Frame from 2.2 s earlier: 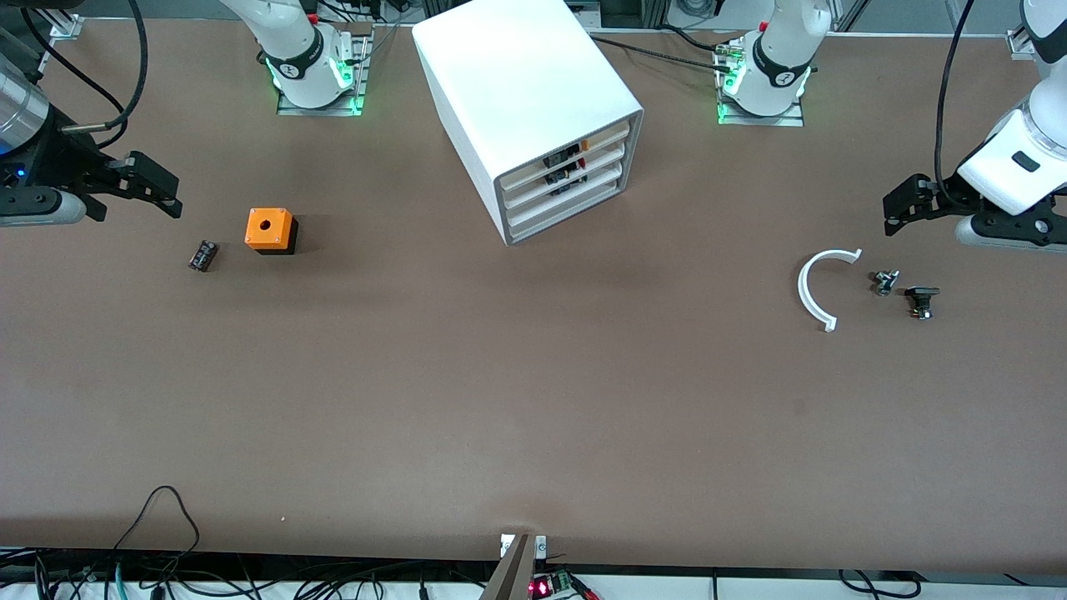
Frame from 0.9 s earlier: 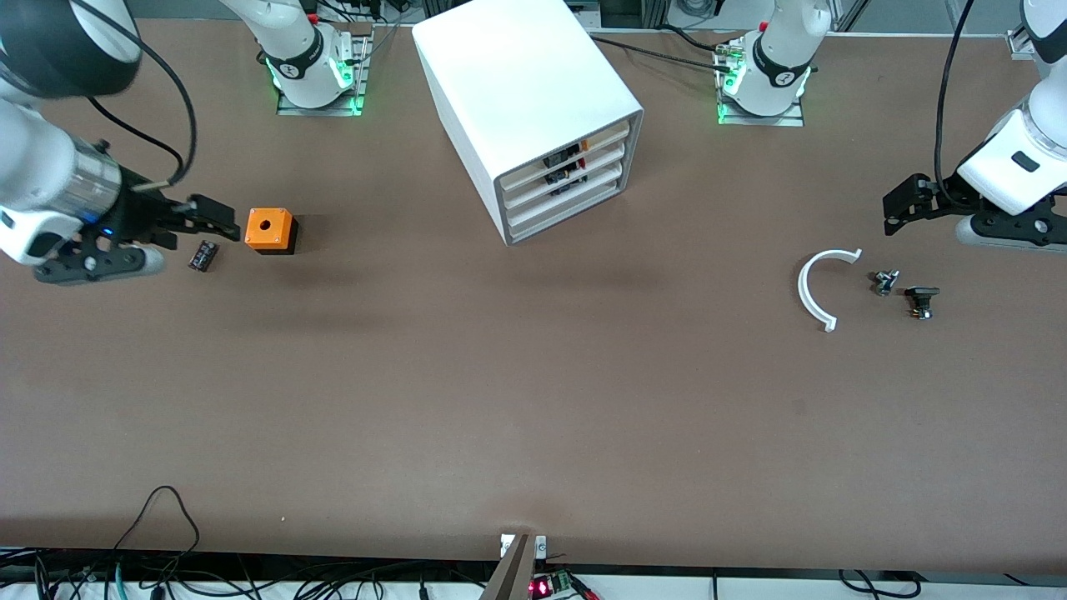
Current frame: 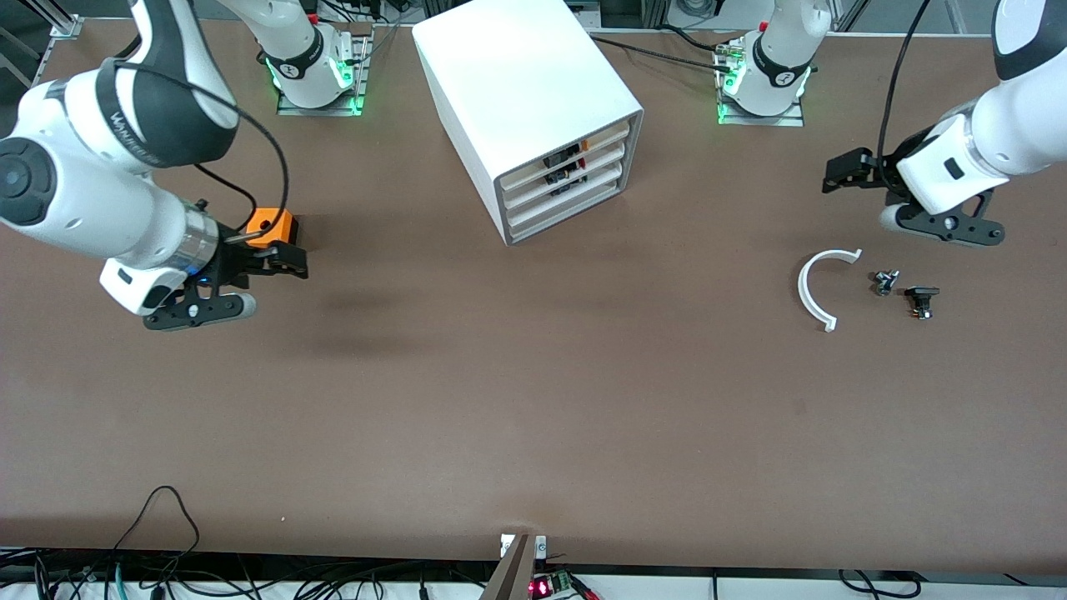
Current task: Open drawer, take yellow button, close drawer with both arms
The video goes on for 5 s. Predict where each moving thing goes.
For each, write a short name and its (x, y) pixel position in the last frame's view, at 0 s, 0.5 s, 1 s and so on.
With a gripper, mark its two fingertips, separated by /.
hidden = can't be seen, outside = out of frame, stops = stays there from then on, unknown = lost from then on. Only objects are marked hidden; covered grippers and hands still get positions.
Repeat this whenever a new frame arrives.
white top drawer: (549, 115) (549, 115) (549, 115) (549, 115) (549, 115) (549, 115) (549, 115) (564, 143) (581, 173) stops
yellow push button: (565, 153) (565, 153) (565, 153) (565, 153) (565, 153) (565, 153) (565, 153) (586, 180) (607, 208) stops
robot's left gripper: (824, 186)/(882, 199) (765, 161)/(812, 180) (709, 175)/(732, 199) (646, 182)/(653, 203) (616, 157)/(621, 176) (599, 136)/(601, 155) (596, 139)/(596, 146) (611, 160)/(611, 165) (640, 208)/(640, 214) (651, 204)/(656, 230) (689, 194)/(705, 227)
robot's right gripper: (248, 283)/(303, 274) (310, 276)/(367, 276) (371, 258)/(423, 276) (419, 248)/(461, 281) (446, 246)/(478, 286) (459, 247)/(485, 292) (472, 251)/(492, 299) (525, 231)/(545, 279) (560, 220)/(581, 264) (597, 197)/(620, 236) (595, 201)/(619, 237)

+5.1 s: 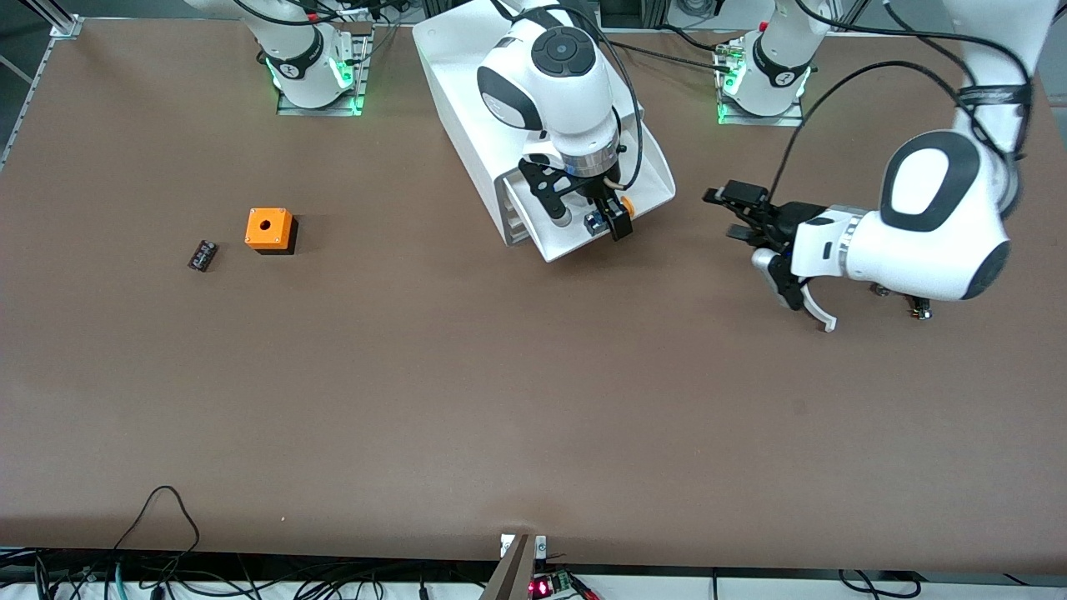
white top drawer: (585, 180) (587, 183) (587, 183) (587, 183) (587, 183) (587, 183) (578, 169) (561, 140) (549, 115) stops
yellow push button: (609, 215) (609, 219) (578, 239) (481, 270) (375, 304) (293, 338) (274, 352) stops
robot's left gripper: (704, 195)/(724, 228) (750, 204)/(790, 233) (823, 218)/(884, 241) (811, 264)/(874, 272) (687, 289)/(742, 279) (624, 276)/(671, 261) (593, 245)/(638, 228) (571, 214)/(615, 198) (555, 192)/(598, 175) (553, 180)/(596, 163) (564, 178)/(609, 162)
robot's right gripper: (595, 203)/(618, 238) (602, 219)/(610, 231) (571, 237)/(580, 252) (494, 272)/(506, 286) (356, 313)/(373, 318) (281, 344)/(299, 343) (262, 363)/(279, 361) (258, 356)/(273, 355) (250, 359)/(281, 356) (224, 357)/(273, 350) (198, 324)/(250, 313)

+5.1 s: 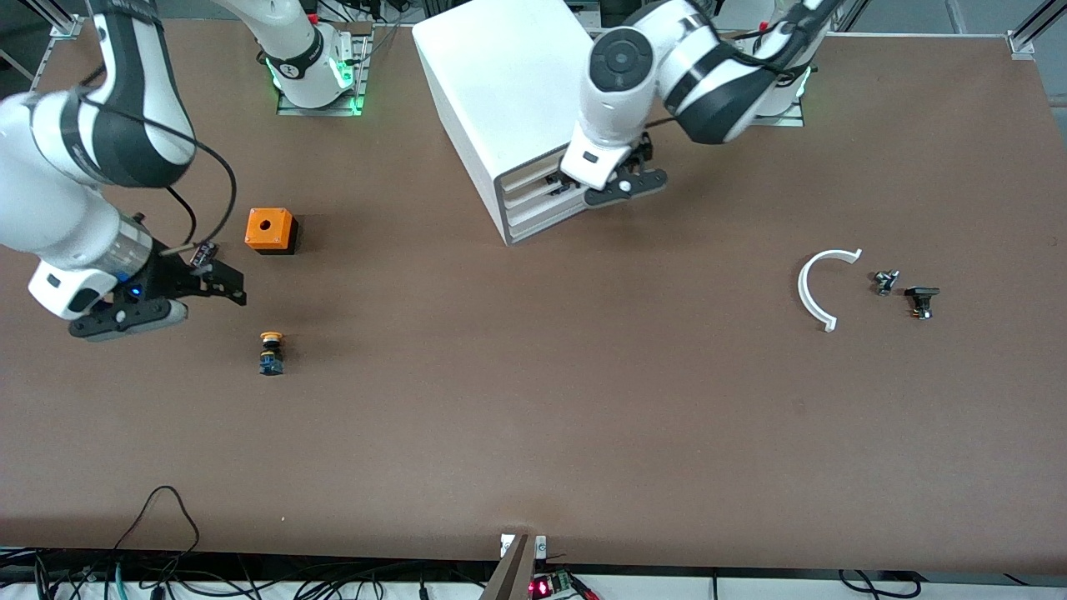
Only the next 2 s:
robot's left gripper: (579, 182)/(627, 169) (658, 211)/(715, 203) (764, 231)/(830, 236) (882, 224)/(952, 234) (877, 204)/(947, 216)
robot's right gripper: (186, 312)/(240, 301) (148, 248)/(208, 240) (128, 204)/(192, 198) (129, 203)/(194, 197) (117, 198)/(183, 196)

